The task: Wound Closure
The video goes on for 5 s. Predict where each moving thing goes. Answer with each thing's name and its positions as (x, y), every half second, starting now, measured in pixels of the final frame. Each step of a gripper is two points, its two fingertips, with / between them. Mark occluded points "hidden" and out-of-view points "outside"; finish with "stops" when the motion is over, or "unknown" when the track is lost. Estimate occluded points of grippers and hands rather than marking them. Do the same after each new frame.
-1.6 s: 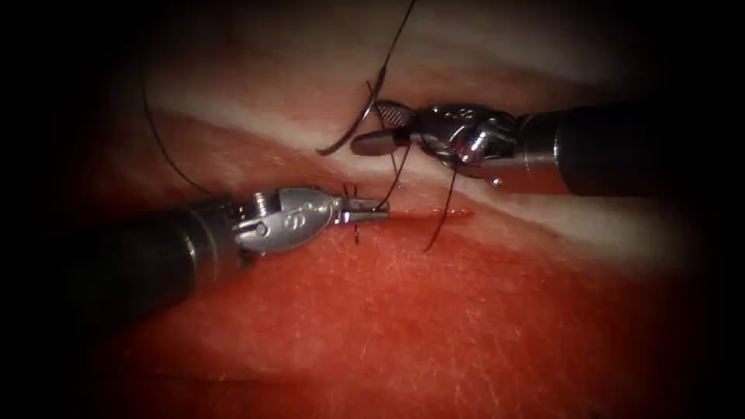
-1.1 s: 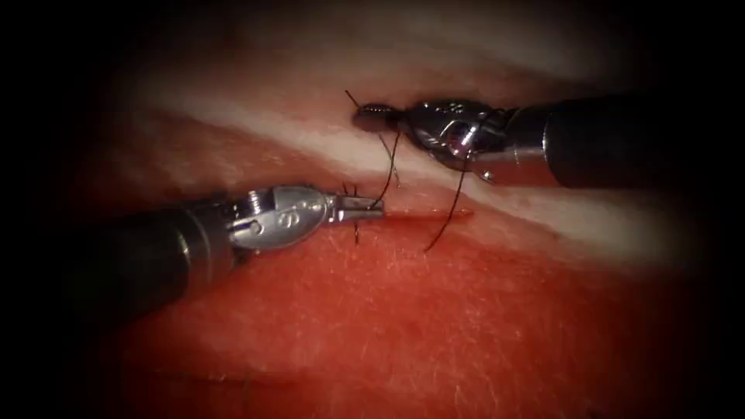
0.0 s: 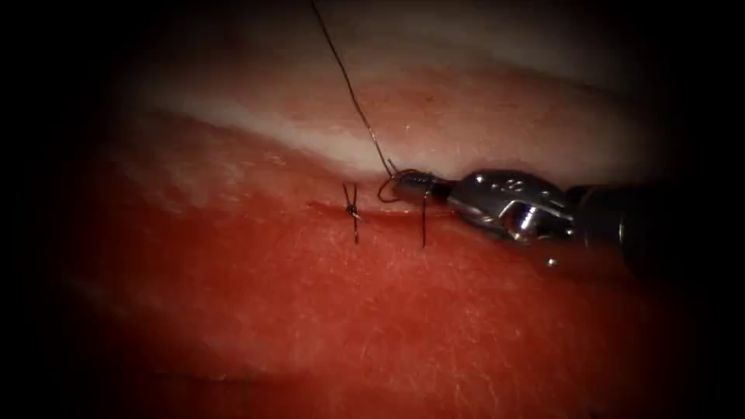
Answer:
black suture thread with needle: (380, 149) (379, 141) (378, 134) (385, 151) (391, 168) (393, 182) (400, 190) (403, 186) (402, 185) (401, 194) (394, 197)
left gripper: outside outside outside outside outside outside (305, 0)/(305, 6) (307, 62)/(306, 70) (315, 147)/(314, 158) (336, 198)/(335, 209) (367, 209)/(365, 219)
right gripper: (393, 177)/(392, 185) (406, 208)/(403, 216) (418, 240)/(414, 248) (425, 280)/(422, 289) (432, 320)/(429, 329) (434, 338)/(430, 348) (443, 318)/(433, 360) (480, 242)/(473, 306) (479, 165)/(479, 214) (410, 131)/(410, 147) (389, 124)/(392, 141)

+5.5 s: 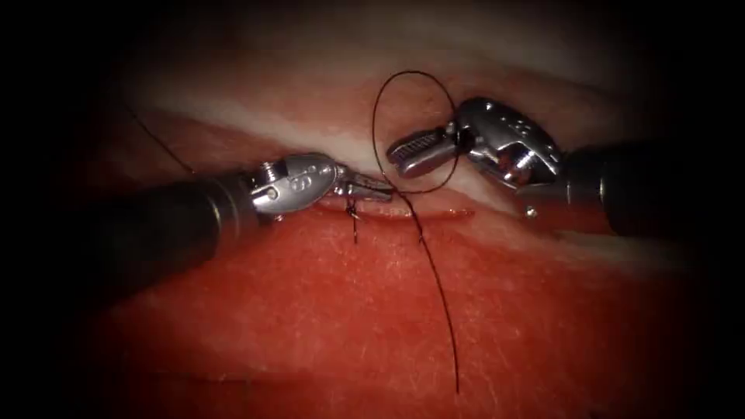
black suture thread with needle: (396, 193) (393, 200) (390, 207) (387, 214) (379, 218) (374, 223) (384, 233) (390, 246) (395, 250) (396, 246) (392, 244)
left gripper: (395, 187)/(392, 198) (387, 183)/(385, 193) (384, 188)/(382, 199) (378, 197)/(376, 209) (373, 213)/(370, 225) (364, 238)/(362, 249) (345, 297)/(343, 309) (324, 362)/(322, 373) outside outside outside
right gripper: (389, 152)/(400, 172) (386, 215)/(437, 260) (395, 275)/(450, 308) (402, 308)/(448, 333) (413, 319)/(439, 334) (421, 311)/(430, 318) (415, 232)/(421, 239) (403, 181)/(406, 189) (407, 174)/(410, 182) (394, 151)/(397, 158) (387, 135)/(389, 142)

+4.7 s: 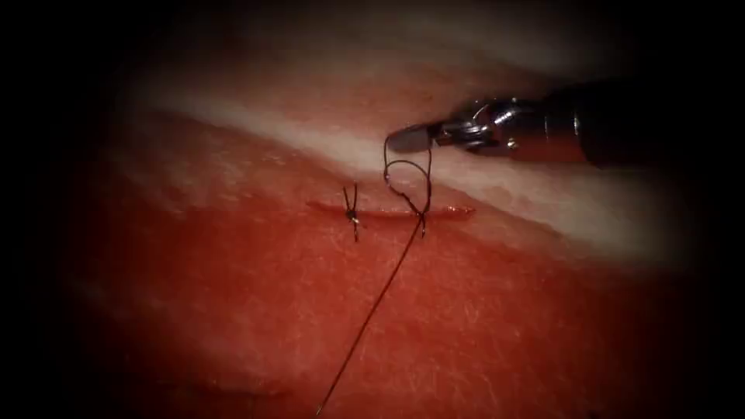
black suture thread with needle: (396, 244) (390, 244) (385, 244) (379, 244) (381, 243) (379, 242) (385, 240) (404, 253) (403, 230) (396, 182) (397, 162)
left gripper: outside outside outside outside outside outside outside (318, 416)/(309, 417) (330, 322)/(322, 332) (324, 211)/(319, 226) (318, 171)/(314, 185)
right gripper: (387, 140)/(389, 147) (388, 133)/(389, 140) (382, 132)/(383, 139) (382, 132)/(383, 139) (400, 121)/(402, 128) (411, 114)/(412, 121) (438, 108)/(438, 126) (482, 117)/(484, 158) (497, 151)/(506, 206) (508, 170)/(515, 227) (489, 151)/(487, 206)

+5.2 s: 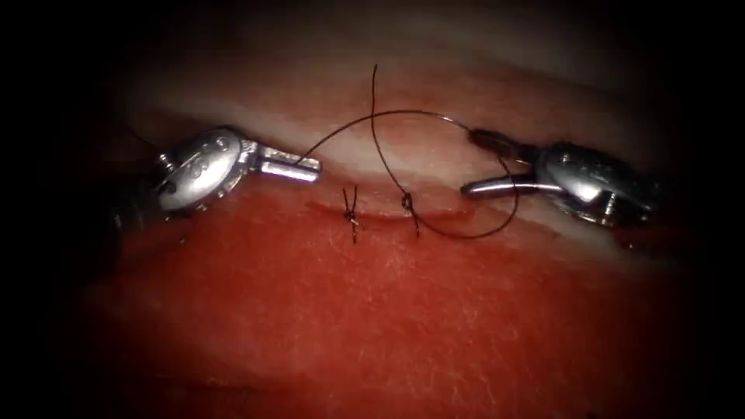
black suture thread with needle: (398, 161) (400, 159) (397, 166) (391, 184) (383, 192) (380, 192) (374, 182) (380, 161) (387, 154) stops
left gripper: (321, 165)/(317, 178) (353, 156)/(351, 169) (376, 175)/(376, 187) (384, 235)/(384, 248) (379, 253)/(379, 265) (368, 253)/(368, 265) (342, 230)/(342, 243) (293, 125)/(293, 135) (289, 49)/(289, 56) (297, 0)/(297, 5) outside
right gripper: (469, 135)/(462, 190) (425, 144)/(420, 193) (408, 127)/(402, 172) (390, 94)/(379, 145) (380, 103)/(360, 139) (372, 108)/(349, 133) (348, 115)/(348, 120) (390, 156)/(390, 163) (408, 199)/(407, 207) (413, 235)/(412, 243) (414, 270)/(412, 278)

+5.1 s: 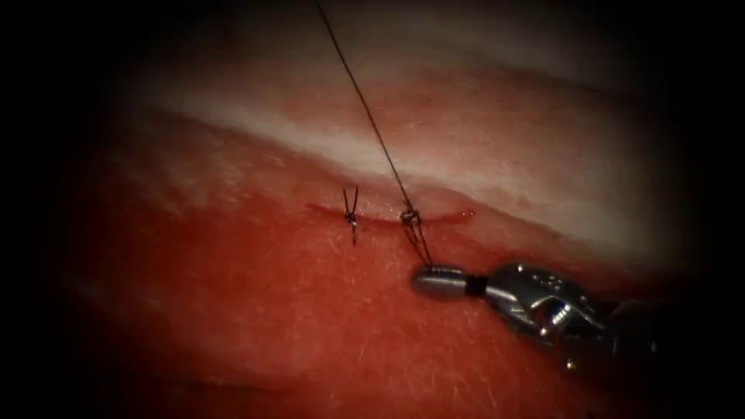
black suture thread with needle: (388, 155) (386, 152) (395, 146) (412, 137) (440, 134) (434, 130) (425, 136) (417, 144) (409, 148) stops
left gripper: outside outside outside outside (326, 0)/(324, 6) (302, 0)/(301, 4) outside outside outside outside outside
right gripper: (414, 275)/(412, 283) (427, 285)/(424, 294) (434, 294)/(432, 323) (439, 304)/(438, 365) (503, 209)/(508, 279) (463, 167)/(464, 218) (432, 149)/(430, 188) (409, 143)/(405, 182) (379, 146)/(374, 184) (367, 150)/(360, 188) (359, 152)/(352, 189)

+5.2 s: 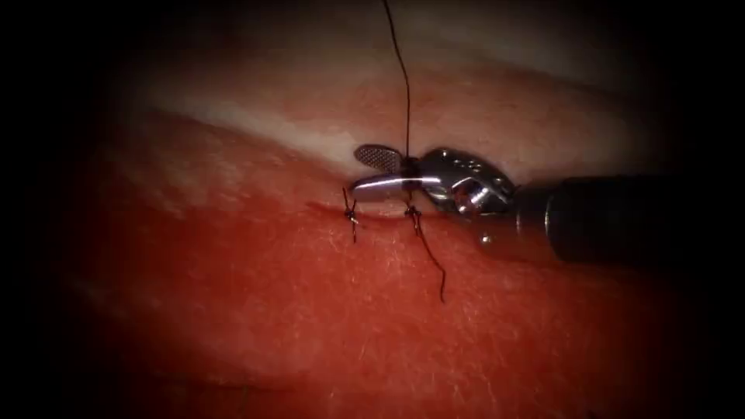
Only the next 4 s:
black suture thread with needle: (409, 154) (430, 240) (425, 227) (403, 186) (381, 145) (386, 139) (410, 114) (416, 74) hidden
left gripper: outside outside outside outside (617, 106)/(615, 115) (613, 95)/(613, 111) (536, 64)/(543, 117) (406, 34)/(413, 118) (349, 107)/(349, 208)
right gripper: (355, 152)/(349, 190) (358, 169)/(356, 181) (382, 161)/(383, 192) (432, 193)/(434, 233) (482, 225)/(485, 274) (519, 245)/(524, 299) (528, 245)/(533, 300) (522, 242)/(527, 296) (521, 241)/(525, 294)

